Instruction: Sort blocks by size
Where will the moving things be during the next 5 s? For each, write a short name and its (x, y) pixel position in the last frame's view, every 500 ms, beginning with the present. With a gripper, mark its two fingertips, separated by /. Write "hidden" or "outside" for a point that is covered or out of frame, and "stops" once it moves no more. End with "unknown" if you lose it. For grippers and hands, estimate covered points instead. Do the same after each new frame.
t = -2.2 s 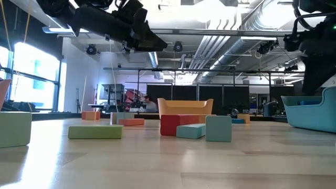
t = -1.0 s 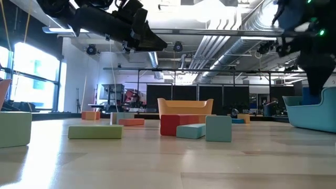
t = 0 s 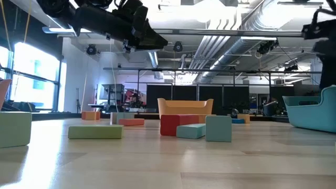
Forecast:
teal cube: (218, 129) (218, 129) (218, 129) (218, 129) (218, 129) (218, 129) (217, 128) (213, 128) (209, 128) (220, 104) (218, 69)
flat teal block: (192, 131) (192, 131) (192, 131) (192, 131) (192, 131) (192, 131) (190, 131) (185, 131) (181, 131) (177, 130) (176, 130)
large red block: (178, 125) (178, 125) (178, 125) (178, 125) (178, 125) (178, 125) (176, 125) (172, 125) (167, 125) (165, 125) (164, 125)
robot's left gripper: (164, 46)/(167, 43) (164, 45)/(167, 43) (169, 19)/(172, 14) outside (157, 15)/(158, 11) (159, 39)/(160, 38) (172, 59)/(173, 60) (173, 63)/(174, 64) (174, 60)/(175, 61) (173, 50)/(175, 52) (196, 12)/(196, 21)
robot's right gripper: (324, 87)/outside (333, 90)/outside (278, 49)/(276, 57) (290, 73)/(269, 80) (287, 116)/(257, 110) (240, 118)/(220, 118) (230, 114)/(214, 117) (223, 128)/(206, 133) (220, 145)/(198, 141) (223, 130)/(213, 132) (212, 50)/(208, 55)

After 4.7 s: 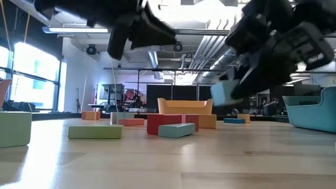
teal cube: (226, 93) (213, 54) (200, 58) (189, 30) (186, 19) (187, 23) (187, 23) (186, 20) hidden hidden hidden
robot's left gripper: (177, 33)/(178, 39) (197, 19)/(195, 32) (193, 38)/(188, 53) (197, 22)/(193, 39) (198, 14)/(195, 26) (196, 19)/(195, 28) (194, 22)/(193, 34) (194, 25)/(194, 31) (178, 16)/(179, 20) (36, 45)/(32, 44) outside
robot's right gripper: (233, 96)/(223, 100) (210, 59)/(206, 63) (198, 74)/(196, 78) (191, 14)/(185, 25) (185, 24)/(181, 34) (185, 26)/(181, 36) (185, 25)/(181, 36) (187, 27)/(182, 41) (188, 39)/(182, 55) (193, 29)/(184, 45) (196, 27)/(185, 43)

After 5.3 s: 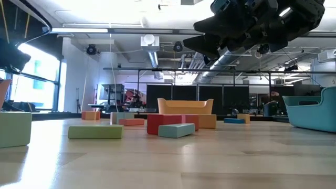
flat red-orange block: (131, 122) (131, 122) (131, 122) (131, 122) (131, 122) (131, 122) (131, 122) (141, 118) (167, 81) (184, 91) hidden
robot's left gripper: outside outside (125, 39)/(128, 35) (119, 100)/(122, 98) (109, 117)/(116, 115) (120, 123)/(129, 127) (120, 125)/(130, 126) (133, 119)/(135, 119) (165, 69)/(168, 67) (180, 92)/(182, 92) (183, 98)/(188, 98)
robot's right gripper: (196, 28)/(185, 43) (195, 21)/(184, 36) (197, 19)/(194, 29) (188, 65)/(190, 67) (186, 60)/(188, 64) (186, 60)/(188, 65) (187, 63)/(189, 67) (208, 66)/(209, 69) (213, 64)/(214, 67) (215, 72)/(217, 74) (213, 71)/(216, 73)

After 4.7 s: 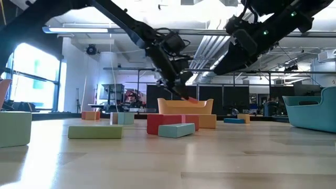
robot's left gripper: (183, 97)/(186, 97) (182, 97)/(187, 97) (177, 76)/(180, 76) (167, 69)/(170, 68) (166, 69)/(169, 69) (166, 70)/(168, 70) (166, 70)/(168, 70) (166, 70)/(168, 70) stops
robot's right gripper: (215, 72)/(217, 74) (215, 72)/(217, 74) (211, 73)/(212, 75) (221, 88)/(216, 92) outside outside outside outside outside (310, 82)/(320, 81) (310, 106)/(322, 104)

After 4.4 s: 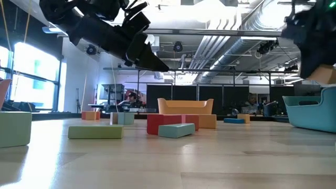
robot's right gripper: (306, 77)/(315, 76) (311, 105)/(322, 103) (312, 106)/(324, 103) (259, 68)/(267, 67) (239, 86)/(246, 84) (239, 105)/(249, 105) (240, 118)/(250, 118) (241, 119)/(246, 119) (246, 119)/(254, 119) (235, 117)/(244, 117) (233, 121)/(239, 121)

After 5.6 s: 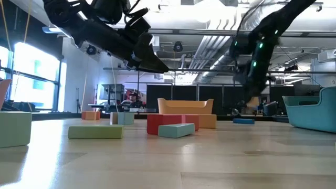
small orange cube: (252, 102) (228, 66) (220, 30) (209, 23) (207, 19) (206, 14) (206, 10) (169, 4) (131, 5) hidden hidden
robot's left gripper: (165, 71)/(168, 70) (172, 47)/(175, 47) (188, 18)/(189, 20) (207, 18)/(211, 30) (207, 12)/(213, 20) (208, 13)/(212, 17) (209, 2)/(213, 5) outside (73, 25)/(71, 22) outside outside
robot's right gripper: (246, 102)/(251, 101) (223, 58)/(223, 64) (219, 18)/(215, 27) (205, 15)/(202, 25) (206, 9)/(202, 19) (206, 11)/(202, 22) (211, 4)/(203, 27) (211, 30)/(208, 50) (215, 24)/(210, 45) (217, 20)/(210, 42) (218, 21)/(211, 42)

